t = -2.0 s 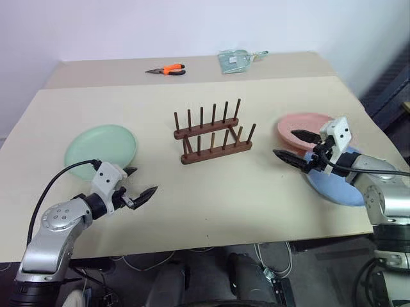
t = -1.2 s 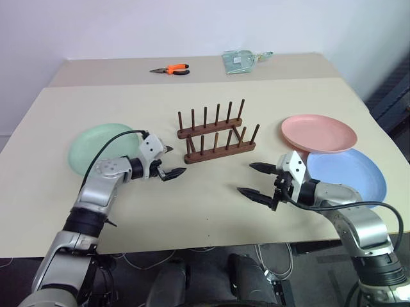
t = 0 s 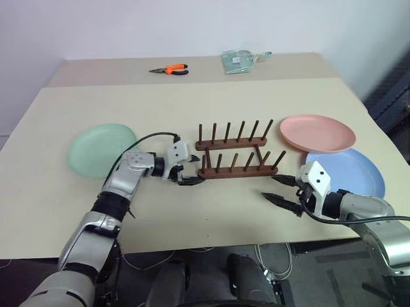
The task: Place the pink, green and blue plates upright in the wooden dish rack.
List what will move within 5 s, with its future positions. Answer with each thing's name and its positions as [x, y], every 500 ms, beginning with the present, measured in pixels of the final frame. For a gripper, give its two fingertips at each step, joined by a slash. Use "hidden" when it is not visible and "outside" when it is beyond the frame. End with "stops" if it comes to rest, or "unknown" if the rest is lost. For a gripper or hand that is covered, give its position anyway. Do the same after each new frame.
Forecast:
wooden dish rack: [238, 153] [238, 153] [234, 139] [231, 136] stops
pink plate: [317, 134] [317, 134] [317, 134] [317, 134] [317, 134] [321, 126] [306, 59] [281, 76] [279, 101] [277, 111] [288, 113]
green plate: [103, 151] [103, 151] [103, 151] [103, 151] [103, 151] [103, 151] [103, 151] [103, 151] [103, 151] [103, 151] [112, 140]
left gripper: [201, 159]/[206, 180] [216, 184]/[218, 189] [211, 164]/[214, 167] [209, 161]/[211, 163] [217, 161]/[220, 166] [224, 165]/[227, 170] [215, 157]/[218, 162] [204, 147]/[213, 156] [188, 132]/[207, 150] [67, 120]/[92, 123] [70, 148]/[82, 150]
right gripper: [270, 177]/[261, 193] [270, 177]/[268, 180] [263, 157]/[261, 160] [279, 143]/[266, 161] [319, 132]/[304, 156] [312, 137]/[307, 145] [307, 54]/[308, 58] [296, 46]/[290, 50] [310, 40]/[292, 45] [273, 46]/[251, 88] [220, 108]/[211, 147]

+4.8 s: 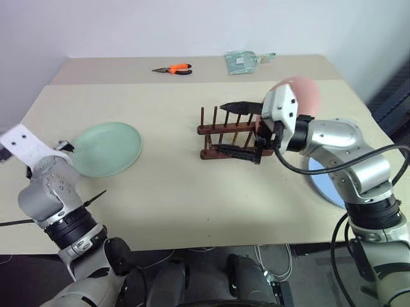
green plate: [103, 151] [125, 123] [168, 102] [207, 81] [235, 51] [243, 71] [242, 95] [240, 110] stops
blue plate: [345, 175] [345, 175] [345, 175] [345, 175] [345, 175] [345, 175] [345, 175] [345, 175] [345, 175] [376, 118] [294, 45]
left gripper: [50, 155]/[67, 156] [101, 137]/[104, 140] [136, 105]/[139, 109] [156, 69]/[164, 69] [162, 130]/[181, 142] [181, 156]/[198, 174] [184, 158]/[203, 179] [189, 159]/[207, 180] [205, 155]/[220, 181] [206, 158]/[221, 184] [192, 158]/[207, 182]
right gripper: [220, 107]/[211, 146] [220, 110]/[210, 147] [210, 114]/[207, 133] [204, 114]/[206, 118] [236, 56]/[233, 58] [246, 61]/[242, 63] [254, 69]/[243, 77] [317, 81]/[295, 99] [319, 171]/[297, 187] [357, 122]/[348, 130] [299, 41]/[296, 43]

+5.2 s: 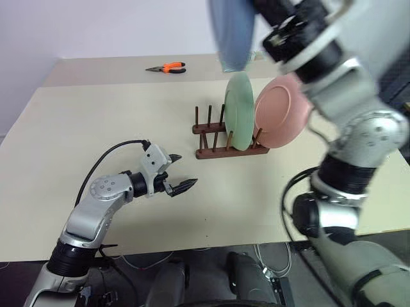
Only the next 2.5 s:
blue plate: [232, 12] [199, 79] [207, 108] [208, 113] stops
left gripper: [182, 157]/[198, 179] [179, 153]/[196, 175] [178, 155]/[195, 178] [171, 157]/[188, 179] [159, 162]/[176, 182] [160, 162]/[178, 182]
right gripper: [251, 0]/[247, 0] [199, 52]/[195, 54] [206, 61]/[197, 61] [296, 88]/[276, 110] [334, 124]/[322, 132] [299, 113]/[297, 118]

